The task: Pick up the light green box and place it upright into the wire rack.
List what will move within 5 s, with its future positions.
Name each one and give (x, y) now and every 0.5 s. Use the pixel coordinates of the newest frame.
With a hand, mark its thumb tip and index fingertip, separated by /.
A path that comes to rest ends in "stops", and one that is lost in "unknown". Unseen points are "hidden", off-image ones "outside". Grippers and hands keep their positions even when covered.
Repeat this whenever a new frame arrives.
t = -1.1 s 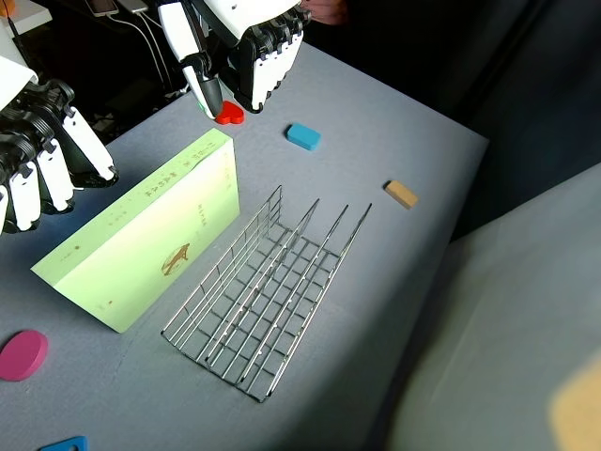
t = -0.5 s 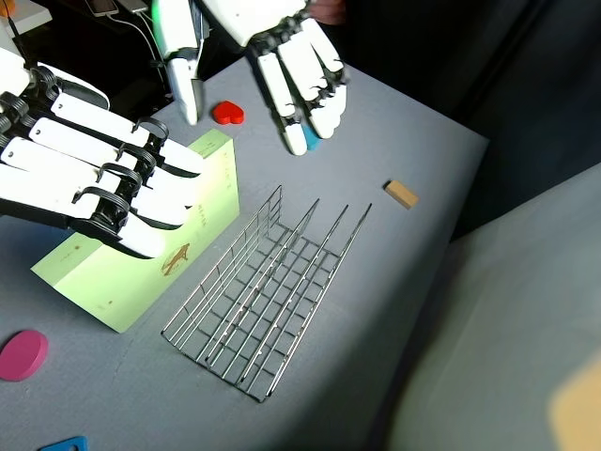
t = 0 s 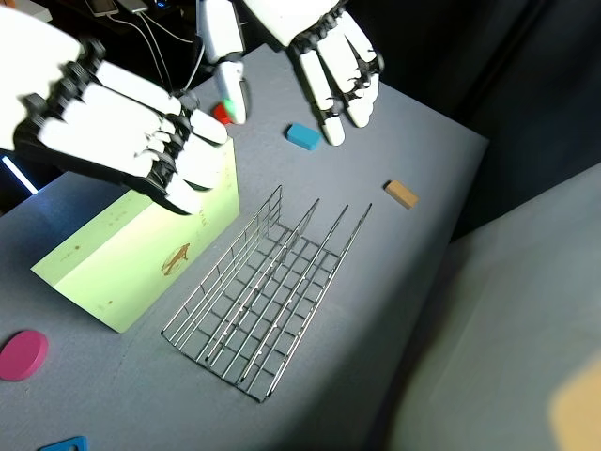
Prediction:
light green box: (143, 228) (143, 228) (143, 228) (143, 228) (143, 228) (142, 228) (137, 226) (138, 211) (153, 186) (182, 163) (201, 192)
left robot hand: (122, 117)/(224, 137) (131, 122)/(233, 127) (143, 138)/(245, 146) (152, 159)/(255, 172) (150, 169)/(252, 188) (148, 176)/(225, 196) (148, 177)/(196, 196) (144, 155)/(202, 175) (152, 108)/(221, 127) (178, 61)/(255, 68) (200, 117)/(277, 125)
right robot hand: (239, 121)/(336, 142) (264, 117)/(357, 135) (281, 113)/(370, 128) (288, 110)/(376, 124) (290, 109)/(376, 122) (288, 111)/(371, 124) (289, 110)/(371, 124) (288, 109)/(371, 123) (286, 110)/(369, 124) stops

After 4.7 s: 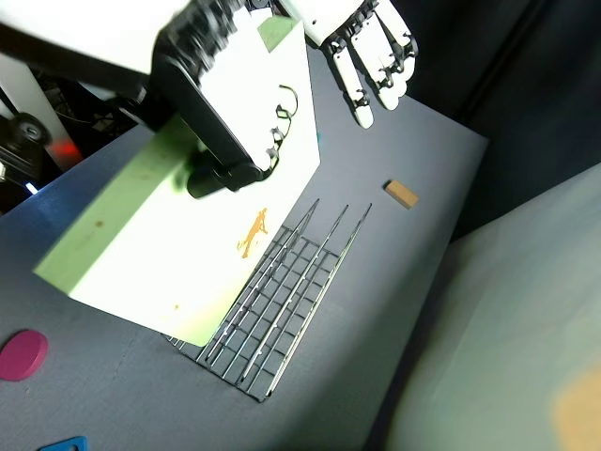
light green box: (190, 183) (208, 197) (225, 203) (224, 235) (224, 255) (226, 262) stops
left robot hand: (193, 94)/(268, 108) (205, 132)/(284, 136) (212, 163)/(297, 152) (224, 181)/(292, 193) (227, 199)/(286, 216) (229, 206)/(288, 223) (227, 207)/(299, 225) (217, 198)/(308, 218) (177, 193)/(285, 209) (115, 177)/(207, 205) (61, 155)/(124, 202)
right robot hand: (286, 109)/(366, 126) (286, 109)/(365, 126) (286, 109)/(366, 127) (287, 109)/(366, 126) (287, 110)/(366, 127) (285, 111)/(363, 128) (285, 111)/(362, 129) (282, 111)/(359, 129) (281, 110)/(357, 128) (274, 109)/(339, 120) (264, 108)/(314, 112)

